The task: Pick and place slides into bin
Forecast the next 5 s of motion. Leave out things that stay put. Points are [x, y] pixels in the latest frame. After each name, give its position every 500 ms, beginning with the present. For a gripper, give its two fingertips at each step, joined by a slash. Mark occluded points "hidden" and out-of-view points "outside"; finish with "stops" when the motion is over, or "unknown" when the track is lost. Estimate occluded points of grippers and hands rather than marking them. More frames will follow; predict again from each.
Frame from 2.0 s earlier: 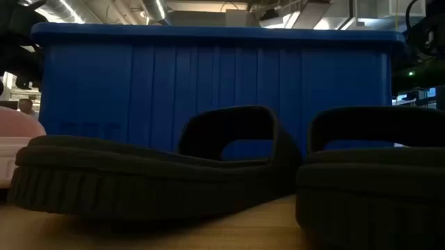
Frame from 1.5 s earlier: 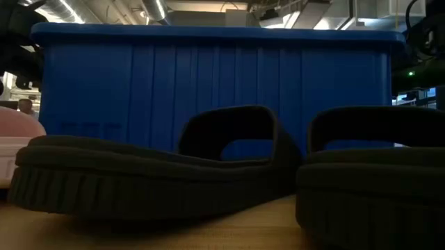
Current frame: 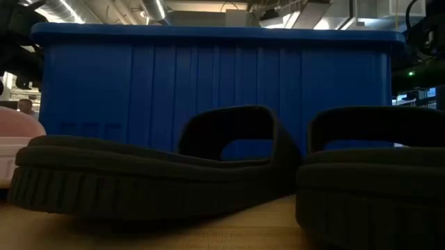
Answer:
left gripper: [70, 80]/[59, 87] [70, 80]/[59, 87] [70, 80]/[59, 87] [70, 80]/[59, 87] [70, 80]/[59, 87] [70, 80]/[59, 87] [70, 80]/[59, 87] [70, 80]/[59, 87] [70, 80]/[59, 87] [70, 79]/[59, 86] [73, 66]/[62, 73]

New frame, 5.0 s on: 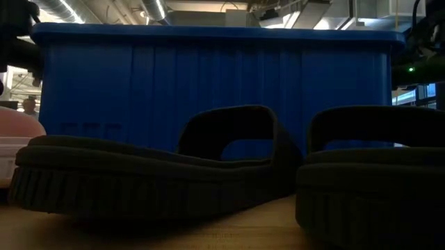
left gripper: [73, 64]/[63, 71] [76, 43]/[66, 50] [76, 43]/[66, 50] [76, 45]/[66, 52] [76, 49]/[66, 56] [76, 54]/[65, 61] [75, 57]/[65, 64] [75, 57]/[65, 64] [75, 57]/[65, 64] [74, 61]/[64, 68] [73, 64]/[63, 71]
right gripper: [353, 79]/[364, 86] [351, 62]/[362, 69] [350, 38]/[362, 45] [346, 13]/[364, 18] [346, 14]/[372, 10] [377, 14]/[400, 11] [406, 8]/[423, 4] outside outside outside outside

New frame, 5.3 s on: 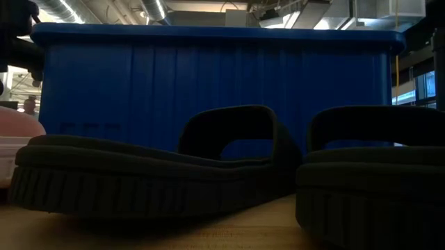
left gripper: [73, 66]/[63, 73] [71, 73]/[60, 80] [71, 73]/[60, 80] [71, 73]/[60, 80] [71, 73]/[60, 80] [71, 73]/[60, 80] [71, 73]/[60, 80] [70, 76]/[59, 83] [70, 79]/[59, 86] stops
right gripper: outside outside outside outside outside [353, 6]/[374, 5] [300, 14]/[317, 12] [269, 41]/[289, 40] [261, 71]/[282, 71] [259, 96]/[280, 96] [260, 107]/[281, 107]

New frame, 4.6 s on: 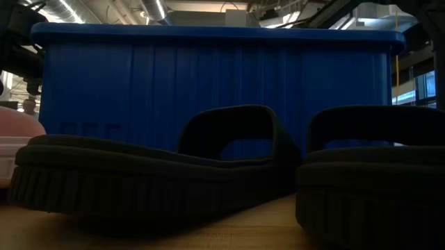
right gripper: [259, 101]/[280, 101] [260, 108]/[281, 108] [262, 113]/[283, 113] [263, 115]/[284, 115] [263, 115]/[284, 115] [263, 115]/[284, 115] [263, 115]/[284, 115] [263, 115]/[284, 115] [262, 108]/[282, 108] [261, 95]/[282, 95] [267, 66]/[287, 66]

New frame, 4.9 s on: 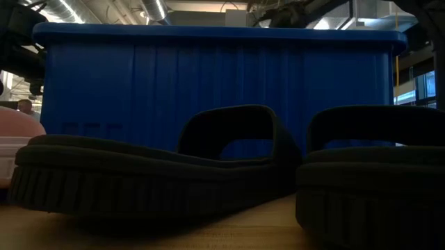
right gripper: [264, 73]/[285, 73] [277, 36]/[294, 36] [305, 9]/[321, 7] [386, 17]/[397, 16] [390, 17]/[401, 15] [377, 28]/[389, 40] [372, 36]/[385, 59] [373, 33]/[388, 51] [377, 29]/[394, 36] [311, 18]/[327, 20] [266, 32]/[286, 33]

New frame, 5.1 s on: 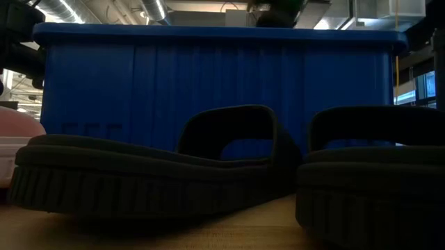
right gripper: [261, 36]/[282, 36] [254, 59]/[275, 59] [248, 82]/[269, 82] [249, 94]/[269, 94] [251, 101]/[272, 101] [252, 101]/[273, 101] [244, 84]/[265, 84] [236, 67]/[257, 67] [236, 66]/[257, 66] [244, 84]/[265, 84] [250, 97]/[271, 97]

